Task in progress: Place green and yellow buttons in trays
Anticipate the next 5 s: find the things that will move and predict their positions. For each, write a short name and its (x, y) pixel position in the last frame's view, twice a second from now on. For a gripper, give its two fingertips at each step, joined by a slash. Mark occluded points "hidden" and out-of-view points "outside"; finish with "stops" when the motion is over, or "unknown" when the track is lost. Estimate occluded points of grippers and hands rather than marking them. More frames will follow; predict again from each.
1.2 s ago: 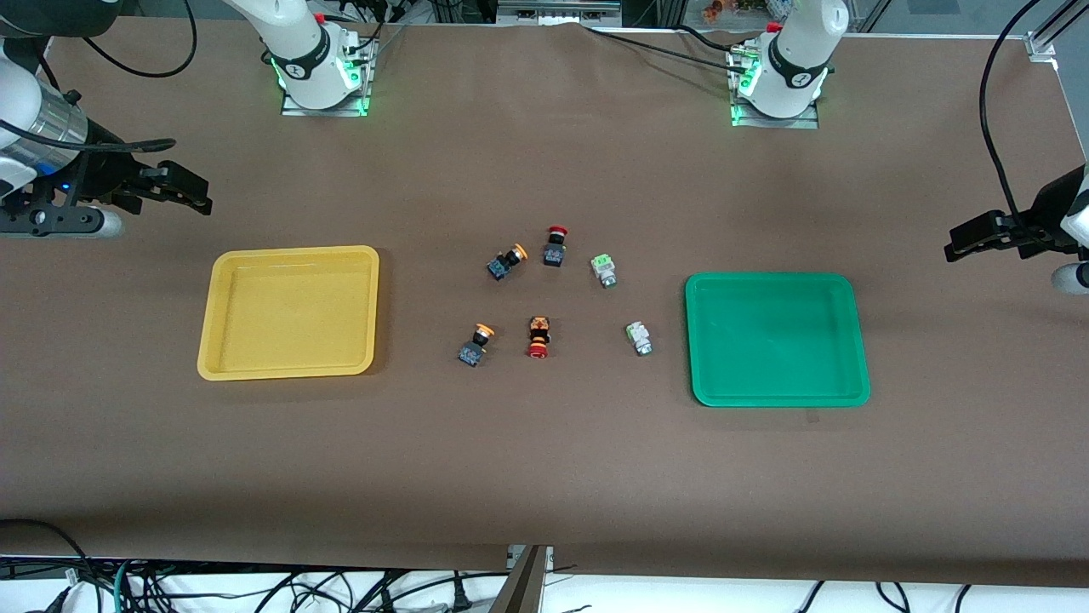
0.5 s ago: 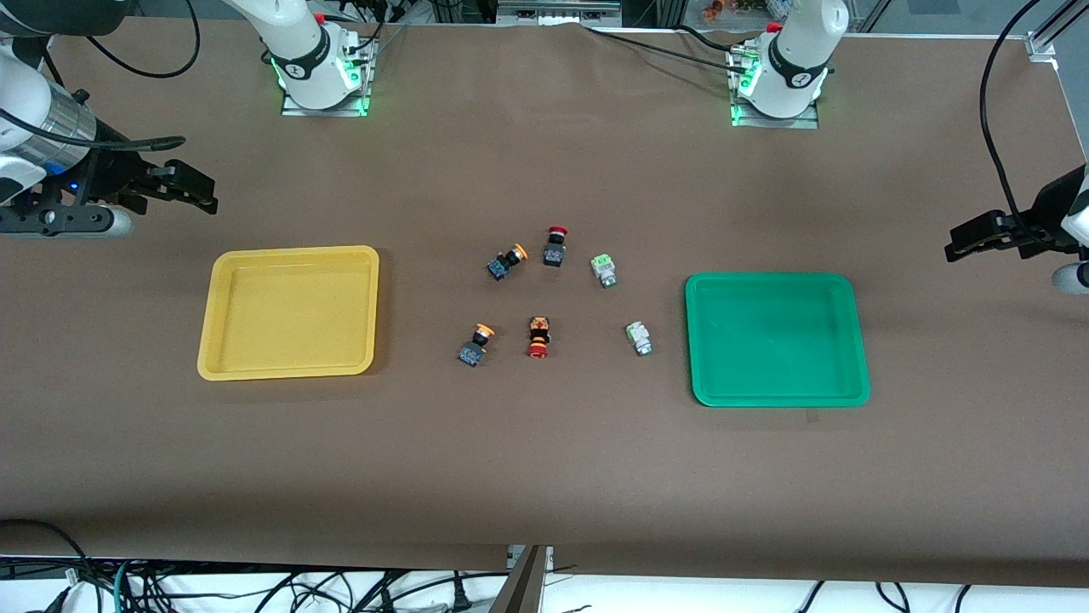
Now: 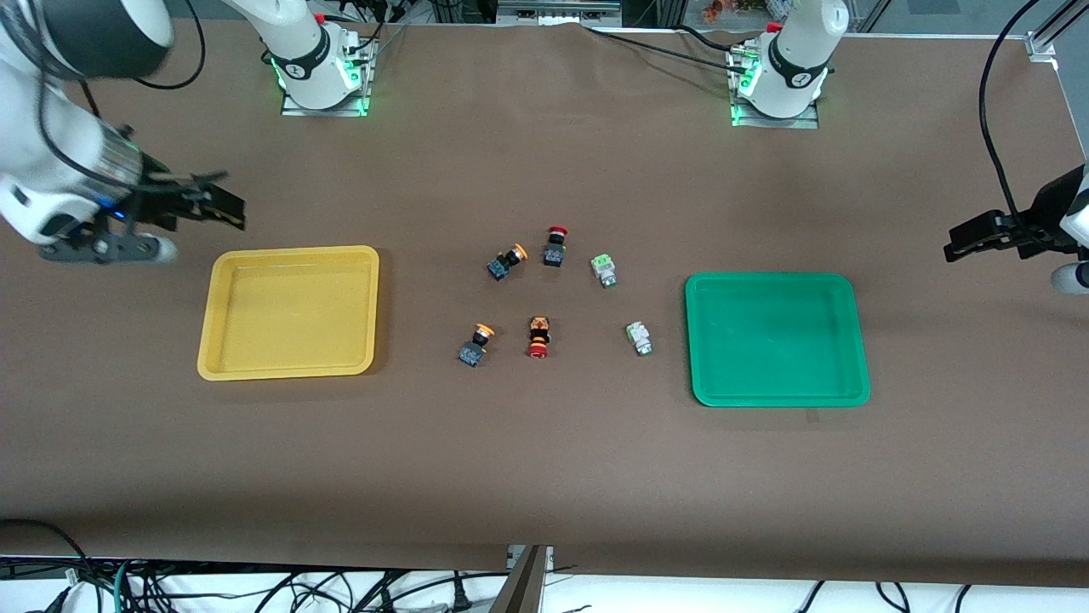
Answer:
yellow-capped button: (476, 344) (476, 344) (476, 344) (463, 342) (392, 329) (301, 308) (281, 297) (281, 296) (281, 296) (281, 296) hidden
yellow-capped button: (507, 261) (507, 261) (507, 261) (507, 261) (507, 261) (507, 261) (507, 261) (507, 261) (507, 261) (481, 264) (390, 284)
robot's left gripper: (947, 255)/(1015, 251) (920, 272)/(984, 270) (795, 317)/(849, 307) (696, 349)/(740, 331) (631, 344)/(670, 322) (624, 346)/(659, 325) (629, 338)/(642, 330) (699, 346)/(716, 343) (799, 344)/(816, 344) (803, 337)/(824, 338) (724, 334)/(770, 327)
robot's right gripper: (182, 228)/(244, 227) (363, 307)/(408, 325) (448, 325)/(484, 348) (460, 340)/(486, 356) (388, 337)/(407, 343) (274, 306)/(296, 306) (299, 284)/(341, 294) (429, 258)/(462, 283) (489, 247)/(515, 273) (476, 259)/(490, 271) (352, 294)/(370, 301)

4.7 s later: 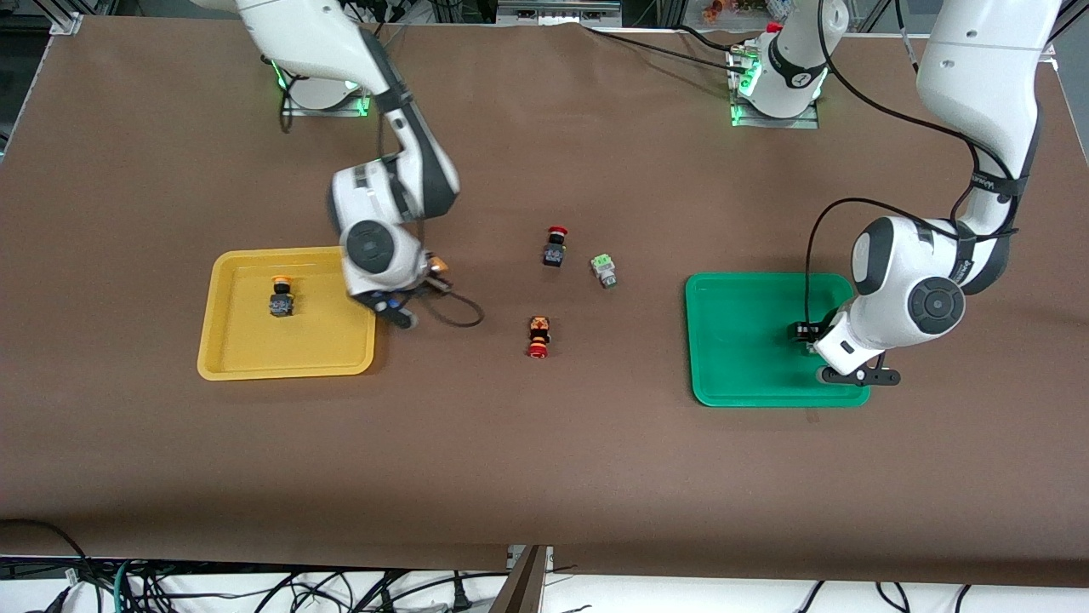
yellow-capped button: (425, 272) (368, 292) (334, 303) stops
green and white button: (604, 269) (604, 269) (604, 269) hidden hidden hidden hidden hidden hidden hidden (745, 335)
robot's left gripper: (794, 339)/(827, 340) (665, 325)/(709, 313) (593, 303)/(633, 285) (587, 284)/(625, 266) (590, 274)/(606, 266) (644, 298)/(664, 294) (731, 329)/(752, 329) (734, 337)/(769, 334) (836, 305)/(898, 289) (924, 257)/(991, 246) unknown
robot's right gripper: (422, 271)/(438, 281) (328, 294)/(348, 300) (304, 296)/(346, 307) (276, 268)/(330, 277) (213, 224)/(273, 230) (175, 203)/(236, 207) (173, 206)/(236, 208) (162, 211)/(227, 212) stops

